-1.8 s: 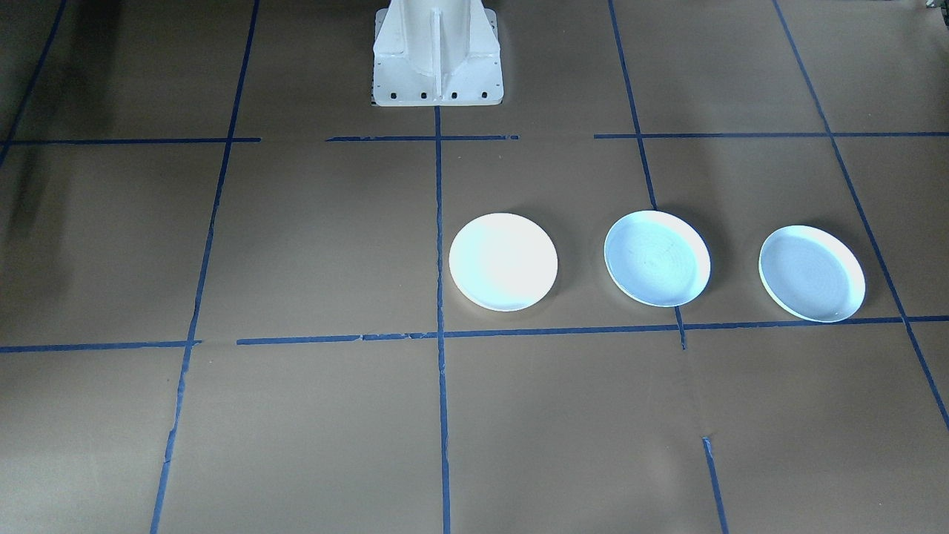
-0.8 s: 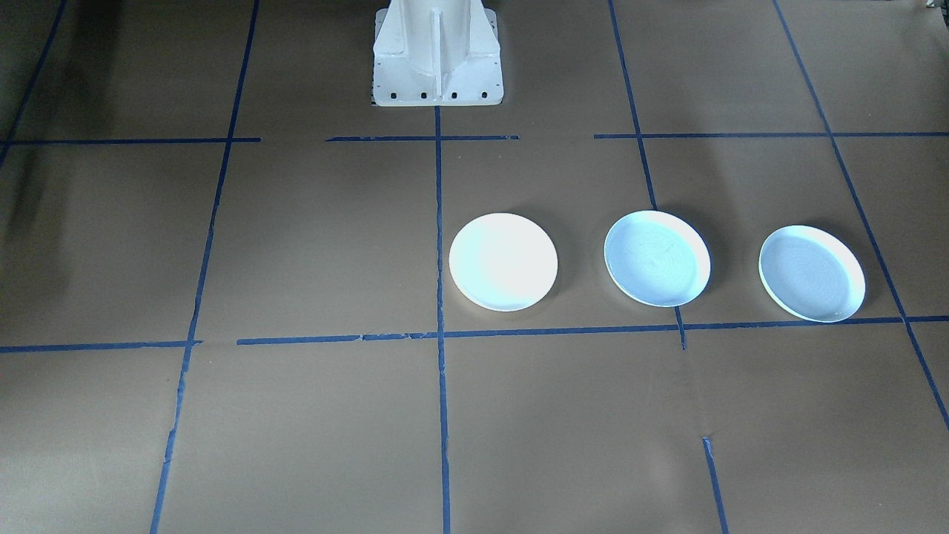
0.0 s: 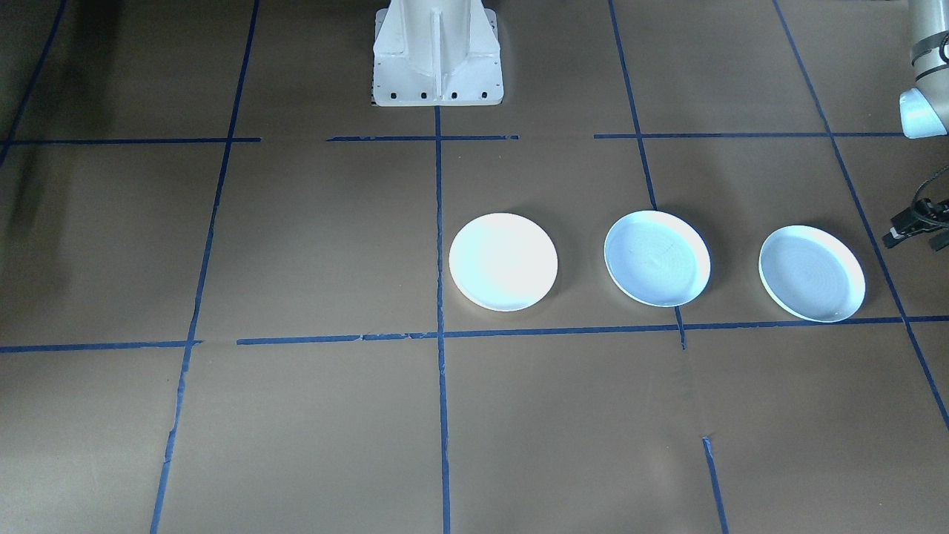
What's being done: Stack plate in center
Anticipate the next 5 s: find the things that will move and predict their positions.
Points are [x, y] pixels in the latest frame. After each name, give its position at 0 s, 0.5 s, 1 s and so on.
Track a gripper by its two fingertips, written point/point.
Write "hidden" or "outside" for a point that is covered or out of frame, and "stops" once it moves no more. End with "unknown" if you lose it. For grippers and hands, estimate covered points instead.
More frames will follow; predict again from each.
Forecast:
light blue plate: [811, 273] [811, 273] [811, 273] [811, 273] [811, 273] [811, 273] [801, 267] [788, 258] [777, 249] [738, 245] [683, 242]
black gripper: [884, 239]/[891, 248] [872, 265]/[879, 274] [858, 272]/[867, 281] [847, 274]/[857, 284] [847, 272]/[854, 280] [847, 271]/[852, 276] [839, 264]/[844, 268] [827, 254]/[832, 258] [815, 244]/[819, 249] [776, 239]/[780, 244] [721, 237]/[725, 242]

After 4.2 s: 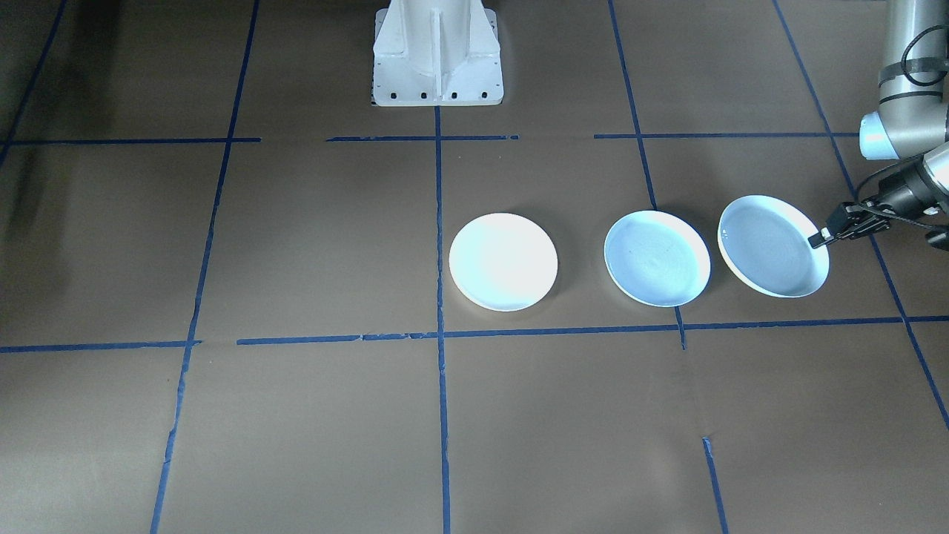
light blue plate: [773, 246] [717, 244] [661, 241] [649, 240] [651, 239] [654, 245] [659, 251] stops
black gripper: [810, 240]/[814, 245] [755, 238]/[759, 243] [699, 236]/[704, 241] [688, 235]/[692, 239] [689, 233]/[694, 238] [693, 237]/[698, 242] [698, 242]/[702, 246] [703, 243]/[707, 248] [696, 243]/[707, 252] [690, 243]/[706, 256] [646, 245]/[662, 257]

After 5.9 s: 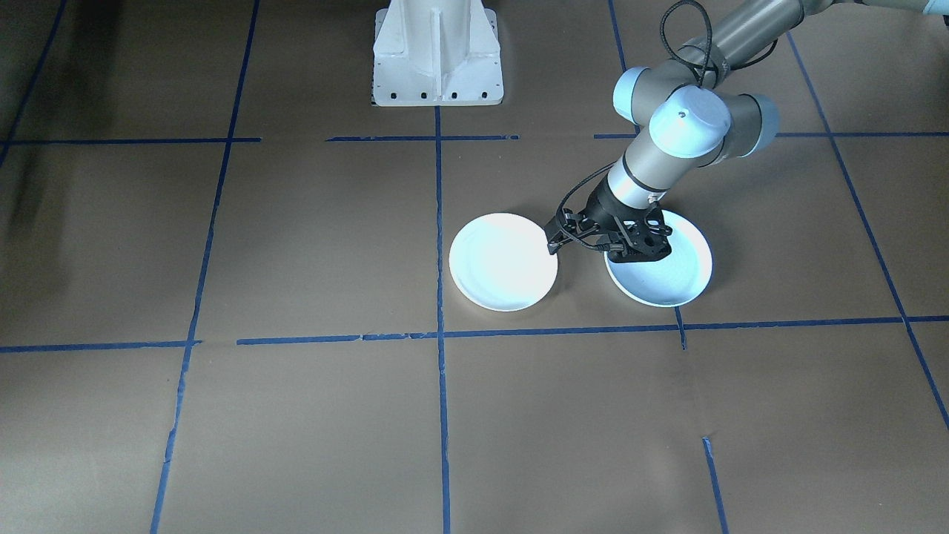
white plate: [503, 261] [503, 261] [503, 261] [506, 264] [511, 272] [517, 279] [573, 268] [625, 257] [660, 248] [666, 253] [673, 257]
black gripper: [550, 248]/[564, 257] [547, 250]/[557, 258] [543, 252]/[551, 259] [546, 256]/[552, 262] [556, 261]/[562, 266] [566, 265]/[572, 270] [624, 255]/[630, 260] [677, 245]/[682, 249] [708, 238]/[714, 242] [714, 242]/[720, 246] [720, 245]/[726, 250]

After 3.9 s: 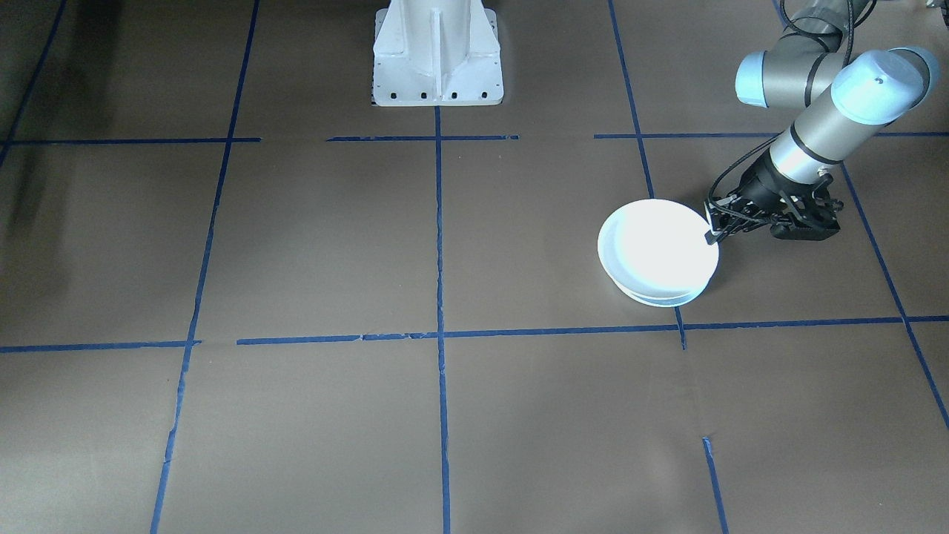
white plate: [658, 248] [665, 252] [672, 256] [677, 259] [675, 257] [672, 254] [671, 252] [668, 253] [663, 256] stops
black gripper: [707, 237]/[713, 242] [713, 241]/[719, 246] [719, 245]/[725, 249] [723, 247]/[729, 252] [721, 246]/[727, 250] [720, 244]/[726, 248] [718, 242]/[724, 247] [717, 243]/[724, 248] [715, 245]/[724, 252] [730, 245]/[740, 251] [746, 245]/[758, 249]

